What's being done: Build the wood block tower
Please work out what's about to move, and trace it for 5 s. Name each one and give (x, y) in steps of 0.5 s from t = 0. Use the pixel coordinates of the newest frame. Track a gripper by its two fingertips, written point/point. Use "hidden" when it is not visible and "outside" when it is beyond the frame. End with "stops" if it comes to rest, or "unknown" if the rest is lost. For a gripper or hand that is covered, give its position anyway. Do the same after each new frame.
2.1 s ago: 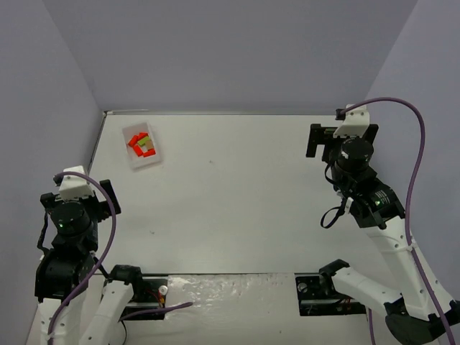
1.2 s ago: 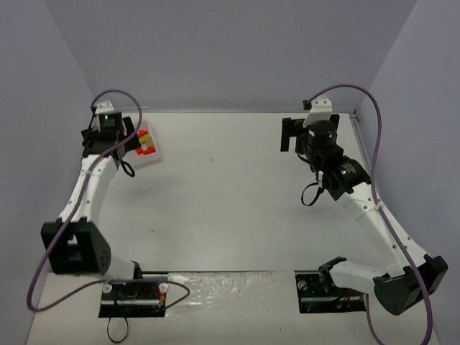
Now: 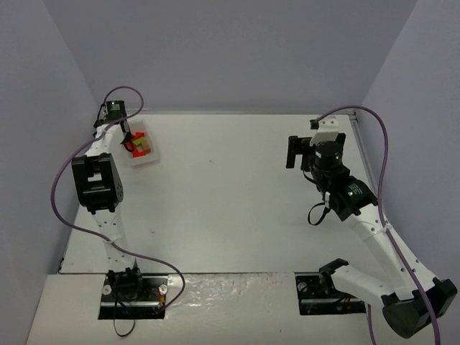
translucent plastic tray: (139, 143) (156, 166) (176, 176) (184, 174) (185, 172) (178, 172) (173, 170) (167, 166) (134, 147) (129, 141) (126, 137)
brown wooden block: (145, 145) (158, 165) hidden hidden hidden hidden hidden (197, 185) stops
red rectangular block: (134, 152) (151, 171) hidden hidden hidden hidden hidden (198, 205) stops
red rectangular block: (140, 154) (155, 173) hidden hidden hidden hidden hidden (214, 190) stops
red cylinder block: (130, 143) hidden hidden hidden hidden hidden hidden hidden (219, 170) (219, 173) (218, 176)
red triangular block: (139, 136) hidden hidden hidden hidden hidden hidden hidden (206, 180) stops
green block: (139, 142) hidden hidden hidden hidden hidden hidden hidden (199, 169) stops
robot's left gripper: (121, 144)/(124, 143) (142, 151)/(145, 152) (178, 161)/(180, 163) (190, 158)/(190, 160) (186, 163)/(186, 165) (184, 164)/(184, 166) (179, 160)/(179, 162) (165, 156)/(166, 158) (117, 136)/(119, 137) (108, 133)/(111, 133) (104, 131)/(127, 128)
robot's right gripper: (290, 150)/(322, 148) (288, 152)/(319, 150) (286, 155)/(317, 152) (286, 156)/(317, 153) (286, 157)/(316, 154) (285, 159)/(315, 156) (285, 159)/(315, 156) (285, 159)/(315, 156) (280, 162)/(309, 157) (268, 168)/(294, 162) (264, 168)/(290, 162)

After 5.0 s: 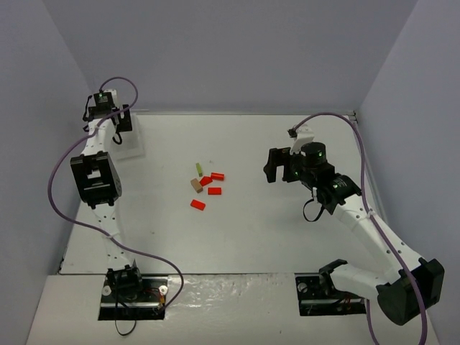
brown wooden block: (197, 185) (197, 186) (197, 185) (197, 185) hidden hidden hidden hidden (257, 179) hidden hidden
robot's left gripper: (104, 131)/(127, 129) (120, 117)/(148, 114) (171, 165)/(193, 175) (186, 170)/(203, 184) (191, 178)/(204, 191) (192, 182)/(200, 189) (219, 156)/(231, 161) (254, 182)/(265, 183) (243, 171)/(267, 173) (169, 163)/(197, 161) (134, 200)/(162, 198)
robot's right gripper: (264, 168)/(290, 163) (250, 160)/(275, 154) (246, 166)/(271, 159) (246, 171)/(268, 163) (247, 173)/(269, 165) (249, 175)/(270, 167) (286, 159)/(308, 160) (295, 165)/(318, 170) (287, 171)/(310, 175) (259, 173)/(279, 176) (248, 177)/(267, 179)

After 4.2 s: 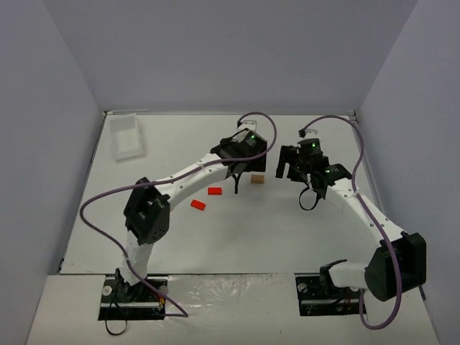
brown wooden block: (257, 179) hidden hidden hidden (295, 162) (298, 166) (298, 166) (298, 165) hidden (298, 165) (298, 165)
robot's left gripper: (231, 162)/(257, 164) (151, 175)/(179, 173) (133, 198)/(161, 196) (135, 197)/(163, 196) (135, 196)/(163, 195) (132, 194)/(161, 193) (132, 194)/(161, 193) (133, 193)/(161, 193) (133, 193)/(162, 192) (127, 193)/(156, 191) (115, 195)/(146, 190)
robot's right gripper: (278, 170)/(300, 173) (252, 179)/(272, 181) (248, 177)/(266, 179) (254, 178)/(266, 179) (290, 163)/(302, 164) (293, 166)/(305, 166) (293, 167)/(305, 167) (287, 164)/(311, 165) (257, 160)/(280, 155) (213, 188)/(226, 176) (194, 210)/(202, 197)

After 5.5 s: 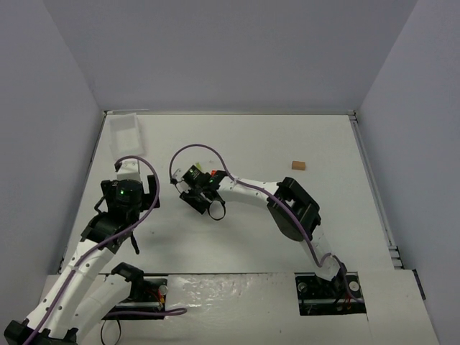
red rectangular block: hidden (198, 203) (190, 154) (194, 159) (197, 157) (199, 156) hidden hidden hidden hidden (243, 179)
robot's left gripper: (120, 195)/(150, 192) (135, 175)/(164, 173) (163, 146)/(186, 147) (183, 149)/(200, 149) (195, 150)/(200, 149) (204, 151)/(207, 151) (232, 166)/(235, 166) (240, 171)/(243, 171) (242, 173)/(245, 173) (236, 177)/(251, 178) (220, 156)/(241, 155)
robot's right gripper: (199, 209)/(204, 203) (196, 200)/(199, 196) (193, 161)/(197, 155) (197, 164)/(201, 158) (199, 162)/(204, 157) (202, 169)/(218, 153) (245, 172)/(272, 162) (259, 179)/(288, 172) (266, 182)/(295, 176) (267, 184)/(296, 178) (265, 170)/(294, 165)

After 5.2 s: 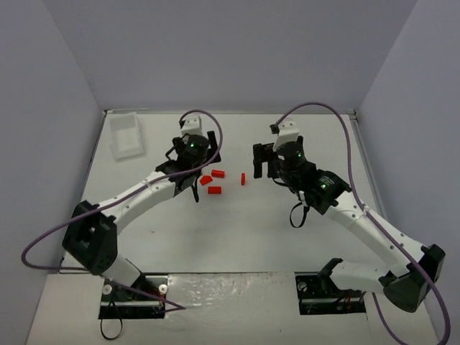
red rectangular block: (243, 179) (243, 179) (243, 179) (243, 180) (244, 179) (275, 157) (298, 154) (297, 159) stops
robot's left gripper: (194, 153)/(215, 150) (138, 182)/(161, 177) (133, 191)/(156, 188) stops
robot's right gripper: (254, 162)/(280, 157) (233, 173)/(249, 170) (237, 177)/(249, 176) (240, 176)/(248, 176) (242, 178)/(245, 178) (274, 152)/(278, 152) (298, 152)/(301, 152) (297, 158)/(300, 159) stops

